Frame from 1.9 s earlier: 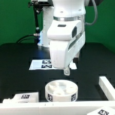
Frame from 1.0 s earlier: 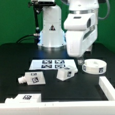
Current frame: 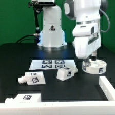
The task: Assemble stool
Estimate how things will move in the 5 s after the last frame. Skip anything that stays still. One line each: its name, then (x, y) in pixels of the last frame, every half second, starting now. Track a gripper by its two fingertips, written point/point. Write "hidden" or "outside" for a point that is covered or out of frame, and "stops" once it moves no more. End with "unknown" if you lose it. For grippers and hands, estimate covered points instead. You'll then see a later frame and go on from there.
round white stool seat: (94, 66) (94, 66) (93, 68) (88, 60) (83, 58) (82, 71) (87, 81) (90, 86) (91, 93) (88, 94) (88, 94)
gripper: (89, 65)/(94, 60) (88, 69)/(94, 64) (87, 72)/(91, 69) (82, 63)/(85, 60) (76, 61)/(79, 58) (70, 78)/(74, 73) (73, 85)/(78, 79) (78, 93)/(84, 88) (78, 102)/(84, 96) (75, 104)/(85, 95) (69, 82)/(83, 73)

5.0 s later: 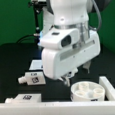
white stool leg: (67, 73) (67, 73) (67, 73) (67, 73) (67, 73) (67, 73) (68, 72) (70, 68) (71, 68) (72, 70) (72, 71)
gripper: (69, 82)/(83, 73) (68, 82)/(82, 73) (58, 72)/(75, 67) (58, 68)/(77, 68) (58, 69)/(73, 71) (60, 72)/(70, 77) (62, 73)/(68, 76) (65, 69)/(73, 70) (67, 70)/(75, 70) (65, 71)/(79, 70) (60, 69)/(76, 69)

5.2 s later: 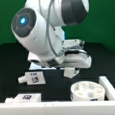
white stool leg: (72, 71) (72, 71) (72, 71) (72, 66) (73, 56) (74, 51) (81, 53) (94, 61) (98, 65) (92, 71) (86, 76)
gripper: (60, 68)/(76, 69) (63, 70)/(78, 72) (65, 69)/(77, 73) (69, 68)/(76, 70) (69, 60)/(77, 60) (70, 47)/(80, 45) (77, 49)/(89, 48) (87, 56)/(99, 55) (93, 59)/(105, 58) (81, 65)/(93, 64) (78, 73)/(90, 71)

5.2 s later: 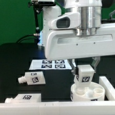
round white stool seat: (88, 94) (89, 94) (90, 94) (91, 94) (91, 94) (89, 94) (89, 94) (90, 94) (92, 95) stops
white stool leg: (84, 79) (85, 81) (86, 83) (86, 84) (87, 84) (90, 85) (93, 85) (96, 86) (99, 87) stops
gripper: (78, 74)/(90, 73) (76, 79)/(88, 78) (80, 80)/(91, 79) (74, 79)/(97, 76) (79, 81)/(103, 78) (85, 80)/(98, 81) (95, 82)/(103, 85) (100, 81)/(103, 86) (103, 79)/(102, 87) (94, 68)/(109, 75) (90, 72)/(114, 71)

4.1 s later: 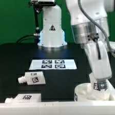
white stool leg: (99, 87) (99, 86) (100, 86) (100, 86) (101, 87) (102, 87) (101, 86) (100, 86) (99, 86) (96, 86) (95, 87)
gripper: (100, 78)/(103, 87) (93, 69)/(109, 75) (90, 73)/(114, 71) (90, 78)/(112, 72) (93, 87)/(104, 78) (94, 89)/(98, 78) (93, 86)/(97, 81) (91, 84)/(101, 81) (91, 82)/(104, 81) (94, 81)/(104, 84) (100, 81)/(104, 86)

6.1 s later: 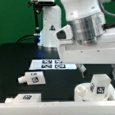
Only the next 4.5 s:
white stool leg: (98, 89) (98, 89) (98, 89) (98, 89) (97, 89) (97, 88) (99, 88) (98, 88) (88, 89) (82, 88)
gripper: (89, 76)/(111, 78) (90, 79)/(112, 73) (95, 80)/(108, 72) (97, 85)/(99, 74) (104, 91)/(98, 82) (100, 89)/(101, 83) (95, 87)/(105, 84) (90, 85)/(103, 85) (84, 86)/(96, 88) (78, 82)/(84, 87)

